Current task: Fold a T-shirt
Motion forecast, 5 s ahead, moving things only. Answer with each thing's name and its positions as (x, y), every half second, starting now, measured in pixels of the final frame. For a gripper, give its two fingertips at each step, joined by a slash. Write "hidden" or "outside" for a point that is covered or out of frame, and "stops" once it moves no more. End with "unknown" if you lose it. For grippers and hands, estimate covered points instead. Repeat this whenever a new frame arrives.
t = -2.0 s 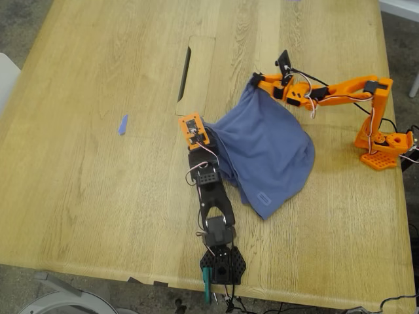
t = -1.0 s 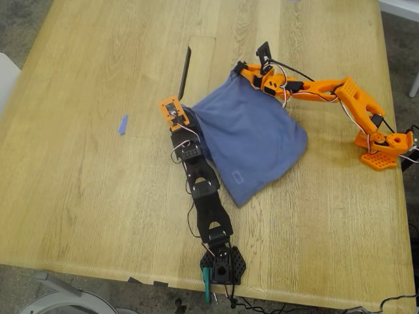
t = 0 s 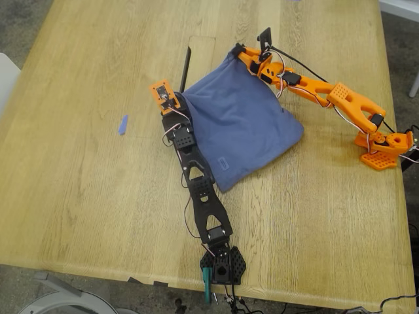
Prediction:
blue T-shirt: (239, 124) (239, 126) (238, 130) (237, 132) (237, 132) (238, 133) (240, 133) (242, 133) (246, 133) (249, 133) (250, 133)
left gripper: (174, 96)/(177, 94) (174, 97)/(177, 96) (174, 112)/(177, 111) (178, 118)/(181, 117) (185, 117)/(188, 116) (193, 115)/(196, 114) (205, 112)/(208, 111) (221, 108)/(224, 108) (239, 108)/(242, 109) (250, 109)/(253, 110) (256, 111)/(260, 112)
right gripper: (235, 48)/(232, 52) (239, 52)/(237, 58) (259, 53)/(258, 57) (261, 56)/(261, 60) (251, 61)/(251, 65) (237, 64)/(236, 67) (227, 68)/(226, 71) (224, 73)/(224, 77) (223, 75)/(223, 78) (225, 76)/(225, 80) (228, 78)/(228, 82)

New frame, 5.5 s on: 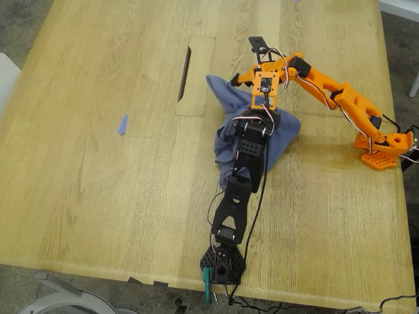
blue T-shirt: (251, 133) (252, 133) (254, 133) (255, 134) (256, 137) (256, 140) (258, 143) (258, 144) (258, 145) (260, 148) (261, 150)
left gripper: (263, 113)/(266, 113) (268, 115)/(271, 116) (273, 117)/(277, 118) (275, 122)/(279, 122) (268, 135)/(271, 136) (260, 149)/(263, 150) (258, 159)/(262, 160) (265, 165)/(268, 166) (269, 169)/(272, 171) (269, 175)/(272, 176) (270, 181)/(273, 183)
right gripper: (232, 80)/(232, 84) (230, 80)/(231, 83) (229, 83)/(230, 86) (236, 84)/(237, 87) (246, 91)/(248, 94) (257, 97)/(258, 100) (271, 104)/(273, 107) (283, 114)/(285, 116) (289, 124)/(291, 126) (299, 132)/(301, 134) (303, 139)/(305, 142)

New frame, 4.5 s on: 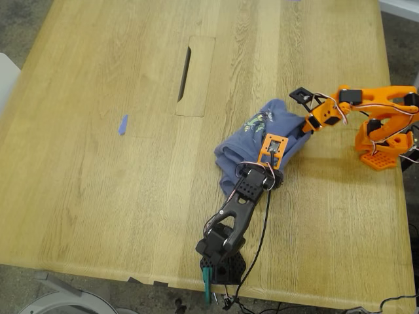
blue T-shirt: (260, 148) (261, 150) (263, 151) (266, 153) (276, 160) (278, 160) stops
left gripper: (269, 175)/(272, 176) (270, 181)/(273, 183) (272, 188)/(275, 189) (271, 193)/(274, 194) (266, 194)/(270, 196) (237, 181)/(270, 196) (244, 169)/(277, 186) (254, 157)/(286, 175) (256, 154)/(287, 173) (260, 152)/(280, 163) (264, 149)/(271, 151)
right gripper: (299, 132)/(301, 134) (303, 139)/(305, 142) (305, 145)/(307, 149) (311, 149)/(313, 153) (322, 151)/(325, 154) (332, 139)/(332, 157) (331, 132)/(331, 150) (317, 129)/(317, 145) (326, 121)/(328, 136) (316, 127)/(318, 138) (299, 137)/(300, 143)

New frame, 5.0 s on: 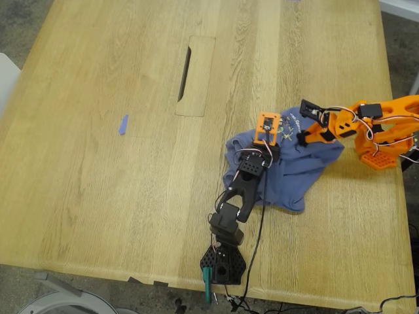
left gripper: (264, 149)/(271, 151) (257, 150)/(261, 151) (251, 151)/(254, 151) (231, 148)/(234, 149) (231, 147)/(235, 148) (267, 154)/(271, 155) (268, 152)/(272, 152) (246, 153)/(249, 153) (230, 162)/(233, 162) (212, 176)/(215, 176) (194, 194)/(196, 192)
right gripper: (299, 137)/(300, 143) (309, 139)/(311, 145) (323, 138)/(324, 144) (330, 130)/(331, 135) (321, 120)/(322, 126) (298, 121)/(300, 127) (297, 135)/(298, 141) (305, 137)/(306, 142) (319, 136)/(320, 141) (333, 127)/(335, 131) (348, 112)/(349, 116)

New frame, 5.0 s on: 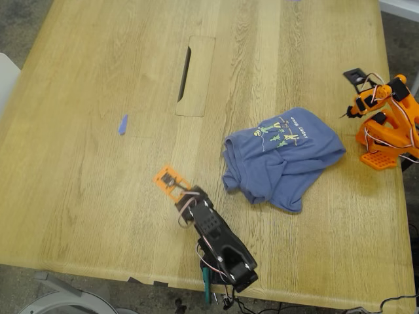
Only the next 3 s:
left gripper: (194, 194)/(196, 192) (181, 217)/(182, 213) (170, 229)/(171, 226) (173, 236)/(173, 233) (175, 244)/(175, 241) stops
right gripper: (348, 112)/(349, 116) (366, 101)/(367, 105) (378, 101)/(380, 103) (384, 102)/(386, 104) (390, 103)/(392, 105) (387, 105)/(390, 107) (386, 104)/(388, 106)

